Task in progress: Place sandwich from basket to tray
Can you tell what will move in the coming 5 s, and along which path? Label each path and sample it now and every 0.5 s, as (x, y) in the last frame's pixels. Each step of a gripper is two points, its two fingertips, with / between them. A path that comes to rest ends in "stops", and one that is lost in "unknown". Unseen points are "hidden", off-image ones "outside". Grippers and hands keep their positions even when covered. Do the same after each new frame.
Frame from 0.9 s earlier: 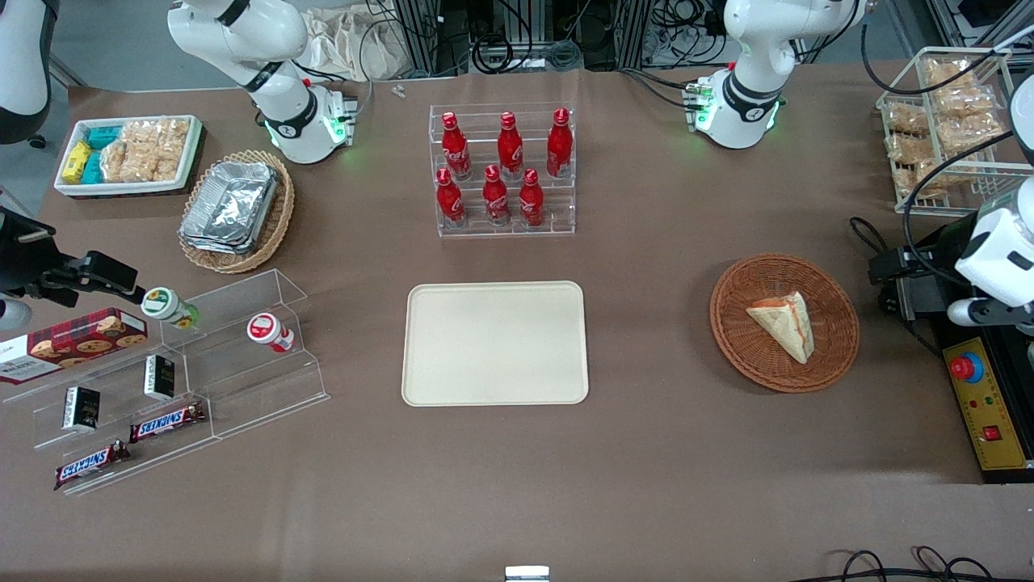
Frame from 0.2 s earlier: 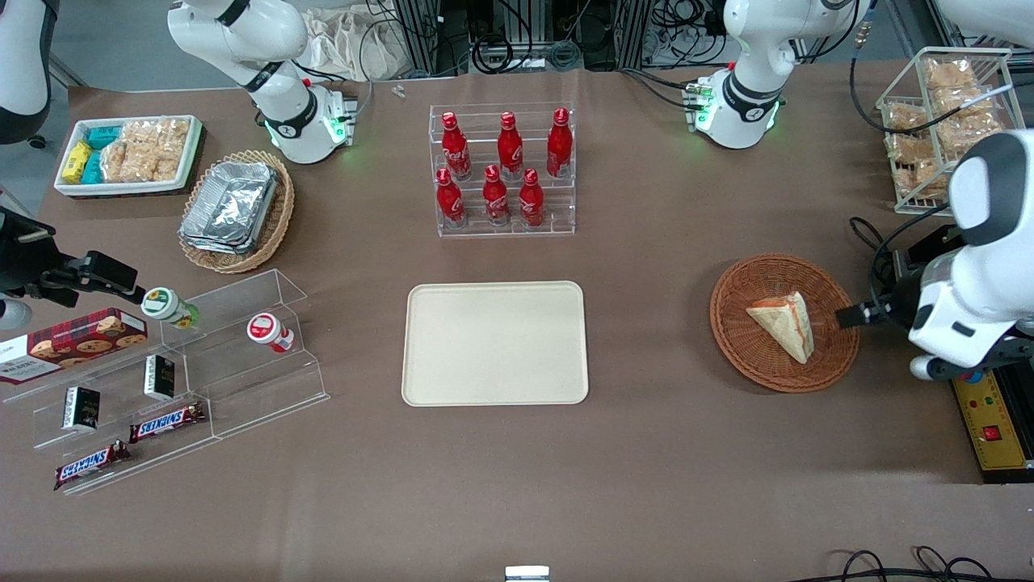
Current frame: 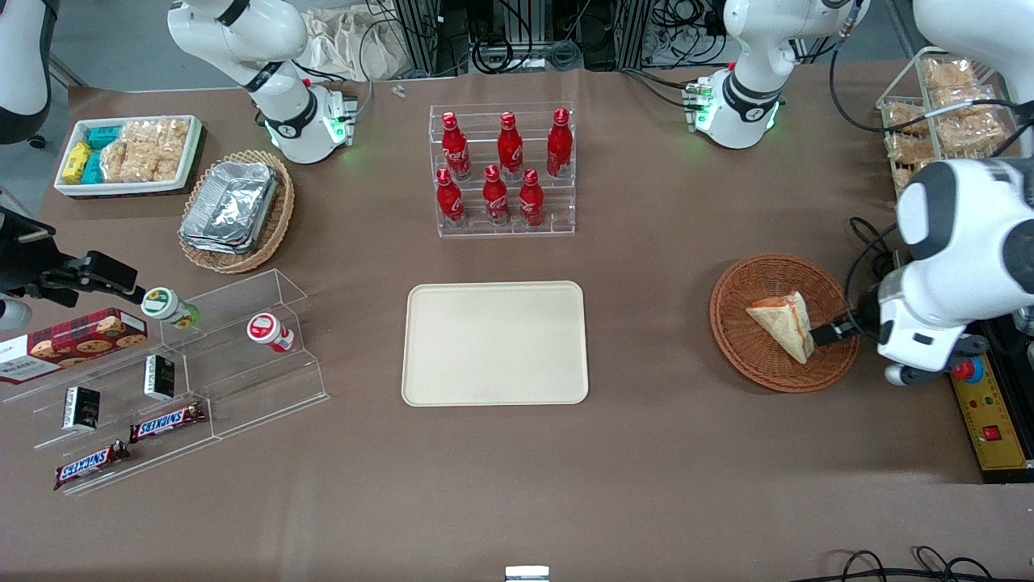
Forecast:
triangular sandwich: (785, 325) (785, 325) (785, 325) (789, 326) (809, 327) (837, 314) hidden hidden hidden hidden (561, 341)
gripper: (817, 337)/(863, 315) (786, 315)/(820, 288) (777, 317)/(810, 291) (772, 325)/(795, 305) (800, 324)/(812, 311) (798, 308)/(808, 301) (634, 324)/(646, 322) (563, 329)/(572, 329) (558, 329)/(569, 329) (545, 332)/(582, 331) (595, 370)/(644, 362)

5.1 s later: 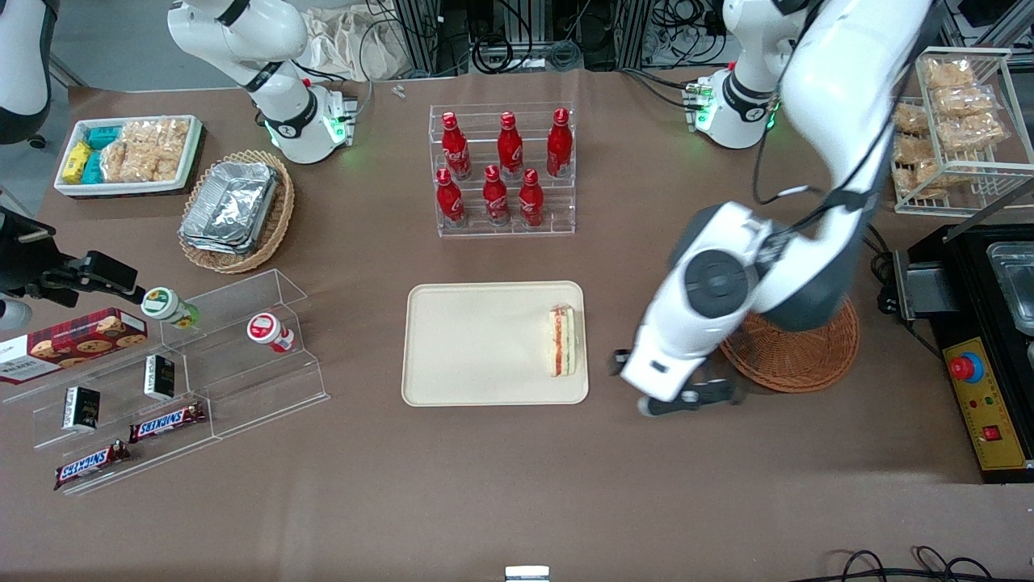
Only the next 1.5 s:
gripper: (629, 375)/(680, 363) (759, 364)/(816, 350) (828, 346)/(889, 338) (851, 333)/(914, 331)

